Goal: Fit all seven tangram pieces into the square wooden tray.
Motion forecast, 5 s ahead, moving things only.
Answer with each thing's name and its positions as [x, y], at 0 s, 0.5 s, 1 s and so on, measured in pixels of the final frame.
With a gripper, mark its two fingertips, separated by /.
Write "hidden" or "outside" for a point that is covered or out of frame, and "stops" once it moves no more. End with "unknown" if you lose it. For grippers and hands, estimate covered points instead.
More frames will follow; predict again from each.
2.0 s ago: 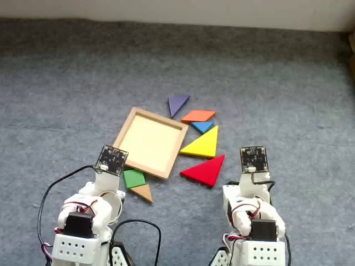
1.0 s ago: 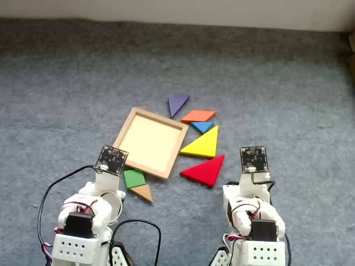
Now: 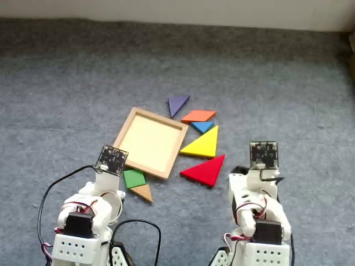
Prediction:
large red triangle: [205, 171] [205, 171] [204, 174] [202, 177] hidden hidden hidden hidden [200, 187] [200, 179] hidden
right gripper: [245, 187]/[251, 187] [238, 162]/[244, 162] [230, 160]/[236, 160] [221, 172]/[229, 170] [212, 181]/[223, 173] [203, 189]/[218, 176] [195, 196]/[213, 178] [191, 197]/[208, 178] [192, 195]/[207, 179] [192, 186]/[207, 172] [181, 161]/[199, 153]

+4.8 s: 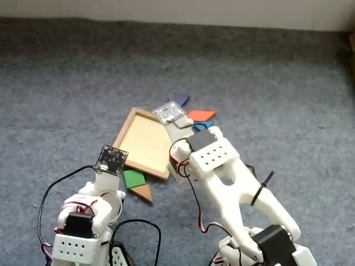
square wooden tray: [150, 142] [150, 142] [150, 142] [151, 143] [152, 144] [152, 144] [161, 153] [176, 163] [181, 167] stops
large red triangle: hidden [178, 145] [171, 144] [166, 145] [165, 145] [166, 145] [176, 153] [193, 161] [200, 163] stops
large yellow triangle: hidden [204, 145] [204, 145] [204, 145] [204, 145] [204, 145] [208, 146] [217, 146] [221, 146] stops
small tan triangle: [144, 192] [144, 192] [144, 192] [144, 192] [144, 192] [144, 192] [145, 195] [146, 198] stops
right gripper: [191, 174]/[207, 162] [166, 142]/[186, 140] [159, 138]/[178, 141] [154, 138]/[177, 144] [154, 132]/[176, 135] [154, 136]/[169, 134] [163, 148]/[171, 146] [181, 155]/[187, 153] [199, 143]/[206, 141] [209, 140]/[222, 138] [213, 148]/[233, 145]

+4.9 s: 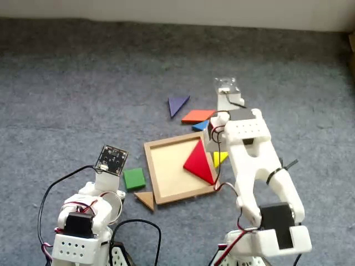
large yellow triangle: [221, 146] [221, 146] [221, 146] [222, 146] [224, 147] [225, 139] [197, 162] [182, 175] [181, 180] [182, 181] [184, 184]
right gripper: [214, 148]/[233, 145] [213, 148]/[233, 145] [213, 148]/[233, 146] [213, 149]/[233, 147] [216, 149]/[235, 146] [218, 144]/[236, 137] [197, 171]/[206, 157] [186, 186]/[189, 169] [185, 191]/[187, 173] [182, 190]/[190, 171] [183, 192]/[193, 172]

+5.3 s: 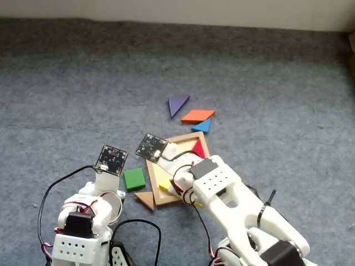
large yellow triangle: [186, 188] [185, 187] [185, 187] [185, 185] [185, 181] [185, 181] [185, 181] [185, 182] [184, 183] stops
right gripper: [186, 197]/[195, 178] [187, 197]/[200, 178] [185, 205]/[199, 188] [199, 204]/[209, 196] [206, 195]/[212, 190] [202, 167]/[212, 163] [197, 139]/[212, 135] [197, 132]/[213, 131] [198, 130]/[214, 132] [202, 129]/[215, 132] [203, 124]/[215, 125]

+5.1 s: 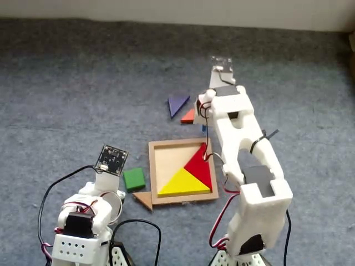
small blue triangle: [209, 124] [187, 147] [182, 155] [177, 163] [180, 161] [180, 160] [171, 161] [166, 160] [165, 161] [166, 164] [167, 169]
right gripper: [203, 123]/[215, 124] [183, 148]/[194, 145] [177, 156]/[189, 153] [172, 163]/[184, 161] [175, 161]/[188, 158] [178, 155]/[192, 151] [177, 162]/[189, 157] [179, 165]/[189, 160] [173, 159]/[183, 153] [169, 163]/[178, 157] [165, 170]/[173, 163]

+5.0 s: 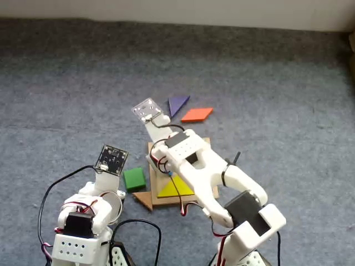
square wooden tray: [183, 171] [186, 176] stops
large yellow triangle: [183, 186] [191, 193] [193, 194] stops
small blue triangle: [167, 169] [174, 182] [175, 185] [175, 185] [175, 185] [175, 185] [173, 186] [171, 188] [170, 197] stops
right gripper: [165, 170]/[173, 163] [168, 182]/[176, 175] [175, 173]/[182, 167] [181, 175]/[188, 169] [181, 179]/[189, 173] [180, 177]/[187, 171] [176, 179]/[183, 173] [173, 181]/[179, 175] [169, 190]/[175, 184] [177, 175]/[184, 170] [188, 151]/[196, 148]

